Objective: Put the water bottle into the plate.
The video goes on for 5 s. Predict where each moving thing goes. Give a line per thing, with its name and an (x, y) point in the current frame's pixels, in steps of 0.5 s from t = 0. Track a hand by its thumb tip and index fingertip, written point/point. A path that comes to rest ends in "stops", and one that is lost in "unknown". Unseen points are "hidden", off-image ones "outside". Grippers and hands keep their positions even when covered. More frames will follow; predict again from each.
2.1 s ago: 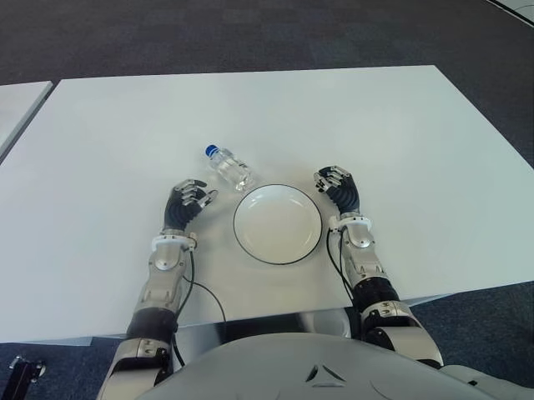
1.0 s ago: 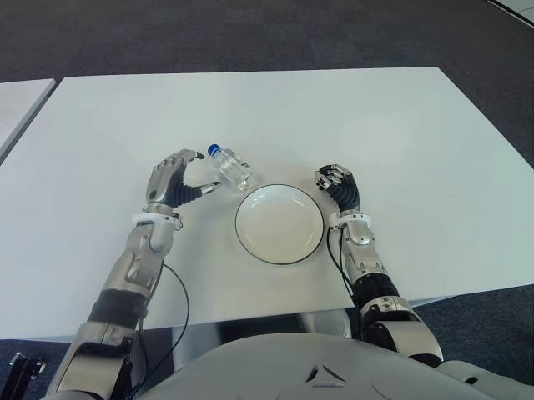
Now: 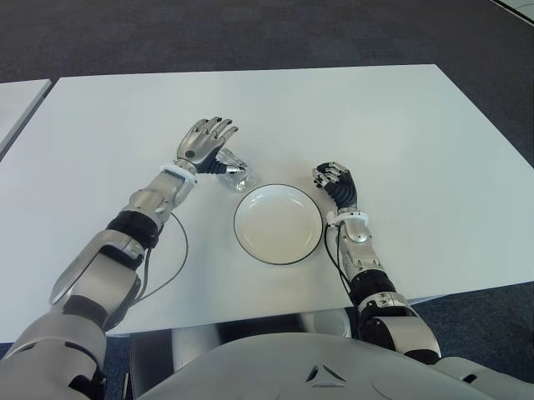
clear water bottle with blue cap: (230, 168) (227, 166) (219, 168) (208, 169) (197, 171) (187, 172) (175, 172) (170, 173) (168, 173) (170, 172) (172, 171)
left robot hand: (244, 170)/(237, 128) (238, 173)/(242, 130) (223, 188)/(236, 152) (210, 189)/(227, 154) (199, 189)/(217, 156) (192, 190)/(204, 155) (186, 190)/(183, 158) (184, 187)/(176, 161) (184, 183)/(171, 164) (186, 182)/(173, 162) (188, 180)/(177, 160)

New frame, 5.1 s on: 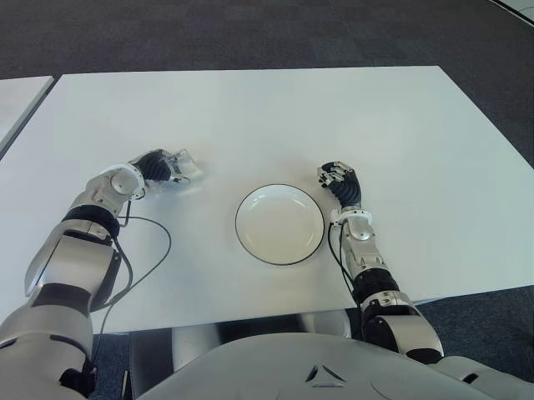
clear water bottle with blue cap: (173, 171) (175, 134) (195, 112) (224, 108) (242, 142) (261, 175) (267, 196) (266, 208) (264, 217) (265, 215) (265, 209)
left robot hand: (189, 180)/(178, 160) (195, 148)/(184, 120) (213, 132)/(200, 95) (241, 132)/(231, 91) (254, 167)/(253, 126) (267, 202)/(275, 162) (270, 222)/(284, 184) (265, 233)/(284, 197) (262, 242)/(287, 207) (263, 239)/(298, 204) (266, 233)/(301, 197)

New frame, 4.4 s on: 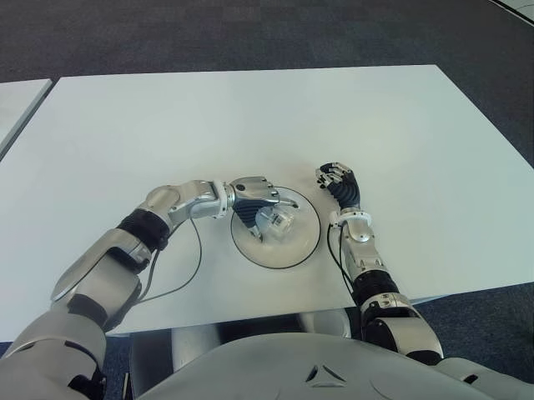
clear water bottle with blue cap: (264, 216) (265, 211) (265, 205) (267, 203) (271, 203) (272, 204) (272, 209) (275, 218) (277, 227) stops
left robot hand: (262, 241)/(298, 206) (265, 234)/(300, 199) (269, 227)/(302, 191) (270, 223)/(306, 188) (277, 219)/(314, 185) (280, 210)/(314, 179) (277, 194)/(298, 161) (266, 168)/(259, 125) (254, 143)/(220, 90) (216, 144)/(172, 107) (209, 165)/(178, 141)

